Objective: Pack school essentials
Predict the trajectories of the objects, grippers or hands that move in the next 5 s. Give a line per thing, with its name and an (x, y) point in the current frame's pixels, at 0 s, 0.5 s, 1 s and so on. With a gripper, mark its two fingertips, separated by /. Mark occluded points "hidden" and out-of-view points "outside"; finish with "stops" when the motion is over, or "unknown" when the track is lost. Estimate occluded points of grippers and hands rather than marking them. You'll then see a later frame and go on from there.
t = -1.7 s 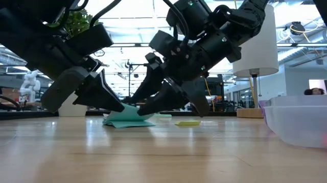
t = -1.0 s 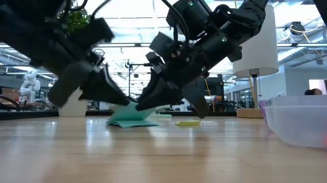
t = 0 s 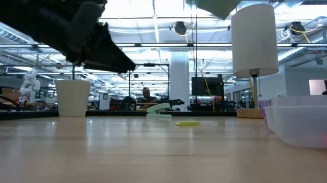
green sticky note pad: (217, 2) (249, 12) (280, 22) (312, 32) (309, 76) (307, 66) (318, 91) (321, 104) (323, 109) stops
robot's left gripper: (128, 70)/(134, 67) (133, 67)/(139, 63) (134, 69)/(139, 63) (141, 60)/(146, 54) (143, 62)/(149, 56) (141, 60)/(147, 53) (139, 59)/(146, 52) (141, 60)/(148, 53) (145, 59)/(153, 52) stops
robot's right gripper: outside outside outside outside outside outside outside outside outside outside (322, 117)/(314, 116)

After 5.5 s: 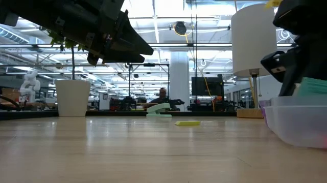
green sticky note pad: (318, 96) (319, 97) (319, 97) (310, 99) stops
robot's left gripper: (145, 59)/(154, 52) (146, 59)/(154, 52) (146, 60)/(155, 53) (147, 61)/(155, 54) (156, 52)/(164, 41) (204, 50)/(219, 44) (194, 105)/(211, 109) (184, 111)/(198, 117) (182, 126)/(193, 129) (186, 128)/(192, 129) (190, 124)/(197, 125)
robot's right gripper: (282, 118)/(277, 117) outside/(320, 86) outside (326, 115)/(318, 116) outside outside outside outside outside stops

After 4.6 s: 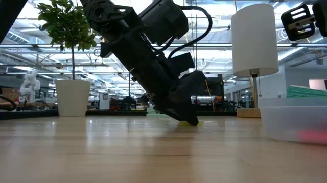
yellow eraser: (191, 123) (191, 123) (191, 123) (191, 123) (191, 123) (191, 123) (191, 123) (191, 117) (204, 77) (215, 57) (227, 37)
robot's left gripper: (186, 127)/(193, 129) (190, 121)/(196, 123) (190, 119)/(196, 120) (186, 116)/(198, 119) (181, 122)/(194, 124) (184, 126)/(191, 128) (185, 127)/(190, 128) (187, 121)/(191, 122) (202, 75)/(208, 72) (227, 34)/(233, 27) (233, 24)/(239, 14)
robot's right gripper: outside outside outside outside outside outside outside outside (323, 47)/(315, 48) (292, 43)/(271, 31) (260, 37)/(246, 20)

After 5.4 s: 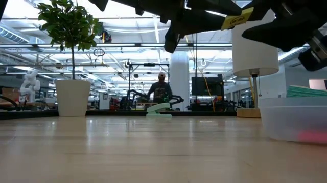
robot's left gripper: (234, 23)/(240, 13) (230, 32)/(236, 22) (231, 30)/(239, 16) (224, 37)/(243, 8) (227, 30)/(244, 3) (229, 25)/outside (229, 25)/outside (231, 21)/outside (232, 19)/outside (232, 18)/outside (230, 18)/outside
robot's right gripper: (241, 46)/(231, 31) (237, 41)/(234, 36) (240, 39)/(238, 37) (305, 24)/(301, 23) outside outside outside outside outside outside outside

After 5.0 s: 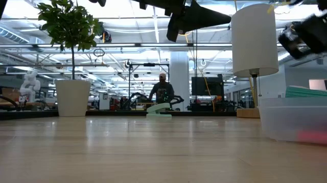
robot's left gripper: (230, 18)/outside (204, 9)/(209, 3) (197, 24)/(198, 24) (185, 53)/(186, 52) (188, 43)/(189, 42) (189, 43)/(190, 43) (174, 33)/(175, 32) (155, 33)/(156, 32) (156, 25)/(156, 24) (152, 30)/(152, 29) (126, 48)/(126, 47)
robot's right gripper: outside (279, 27)/(270, 29) (267, 37)/(266, 37) (262, 41)/(262, 41) (252, 50)/(252, 50) (253, 45)/(253, 45) (257, 40)/(257, 40) (256, 46)/(256, 46) (252, 58)/(252, 58) stops

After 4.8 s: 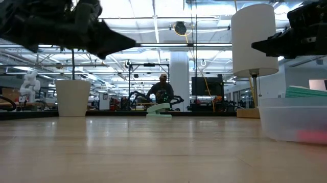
robot's left gripper: (139, 43)/(139, 42) (107, 47)/(106, 46) (88, 41)/(86, 40) (77, 37)/(75, 36) (73, 44)/(70, 43) (74, 39)/(72, 38) (77, 42)/(76, 41) stops

